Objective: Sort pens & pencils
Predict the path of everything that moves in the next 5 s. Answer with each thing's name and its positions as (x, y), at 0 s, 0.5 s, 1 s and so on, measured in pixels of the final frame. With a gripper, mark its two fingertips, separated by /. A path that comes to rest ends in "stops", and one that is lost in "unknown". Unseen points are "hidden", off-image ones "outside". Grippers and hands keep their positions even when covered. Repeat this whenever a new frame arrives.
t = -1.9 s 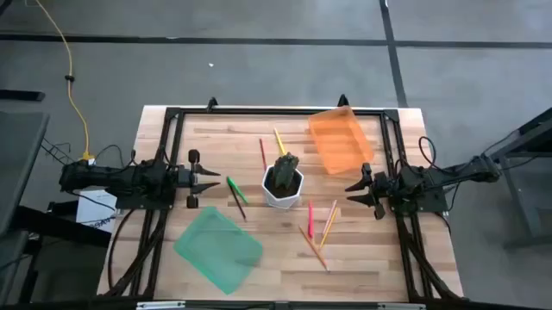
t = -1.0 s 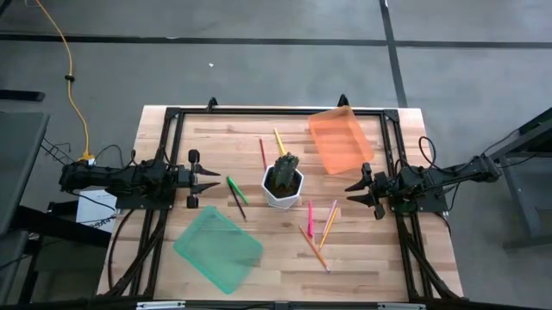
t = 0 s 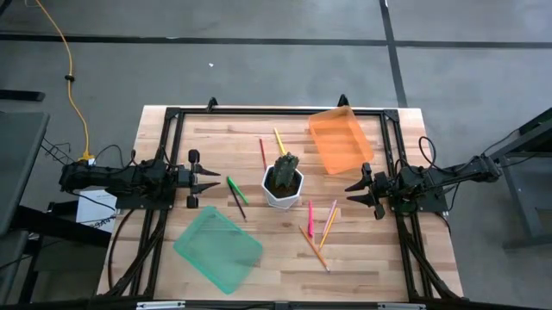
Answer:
robot's left gripper: (221, 177)/(221, 183) (221, 177)/(220, 183) (219, 172)/(218, 176) (212, 156)/(210, 160) (208, 153)/(206, 156) (163, 134)/(160, 141) (206, 145)/(204, 153) (226, 173)/(224, 180) (223, 183)/(222, 189) (215, 181)/(214, 187) (210, 179)/(210, 185)
robot's right gripper: (346, 198)/(344, 192) (346, 198)/(344, 192) (346, 198)/(344, 191) (364, 173)/(360, 169) (367, 158)/(363, 156) (387, 145)/(382, 140) (356, 156)/(356, 150) (345, 198)/(346, 192) (331, 216)/(334, 212) (319, 219)/(325, 217) (309, 226)/(314, 224)

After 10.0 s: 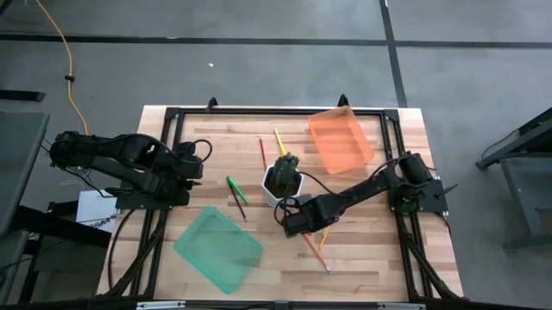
pink pen: (304, 219) (295, 224) (289, 221) (285, 216) (282, 201) (278, 185) (289, 167) (302, 141) (316, 114) (329, 86) (338, 71)
robot's right gripper: (304, 226)/(307, 225) (302, 233)/(304, 232) (291, 229)/(293, 227) (288, 227)/(290, 225) (283, 214)/(285, 213) (283, 199)/(285, 197) (289, 181)/(291, 179) (309, 155)/(312, 153) (320, 127)/(322, 125) (330, 102)/(333, 101) (340, 86)/(342, 85)

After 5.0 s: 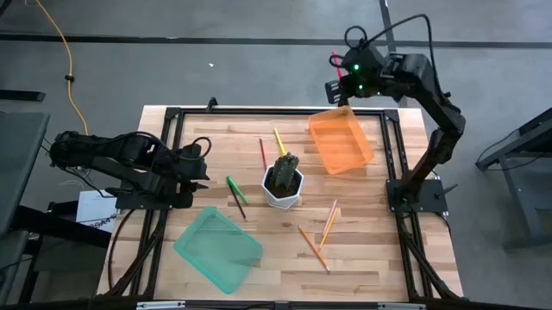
pink pen: (338, 71) (339, 89) (339, 121) (340, 131) (341, 132) (341, 133) (336, 139) (333, 143) stops
robot's right gripper: (340, 86)/(342, 85) (343, 102)/(346, 101) (340, 129)/(342, 128) (341, 139)/(343, 138) (342, 139)/(344, 139) (340, 139)/(343, 139) (339, 139)/(344, 139) (332, 126)/(336, 125) (333, 131)/(334, 130) (328, 167)/(328, 164) (334, 198)/(336, 194)

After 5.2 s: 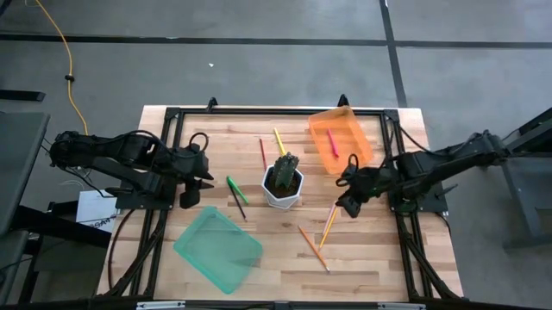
robot's right gripper: (336, 204)/(338, 200) (328, 208)/(332, 206) (324, 214)/(329, 213) (319, 210)/(323, 209) (324, 212)/(329, 212) (326, 211)/(331, 213) (326, 213)/(331, 215) (326, 214)/(331, 216) (327, 211)/(332, 213) (330, 209)/(335, 211) (329, 204)/(334, 206)

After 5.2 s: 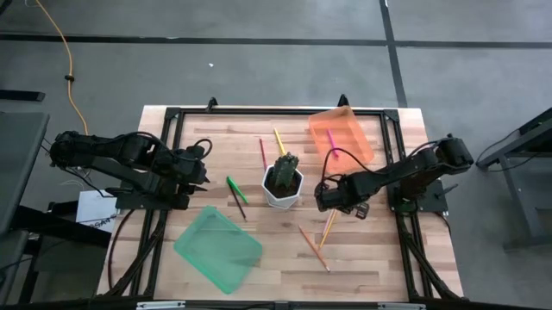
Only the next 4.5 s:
robot's right gripper: (333, 203)/(337, 206) (329, 206)/(333, 208) (329, 208)/(334, 211) (329, 212)/(333, 214) (327, 213)/(331, 215) (329, 213)/(333, 215) (327, 213)/(331, 215) (326, 215)/(330, 217) (327, 215)/(328, 216) (325, 212)/(326, 212)

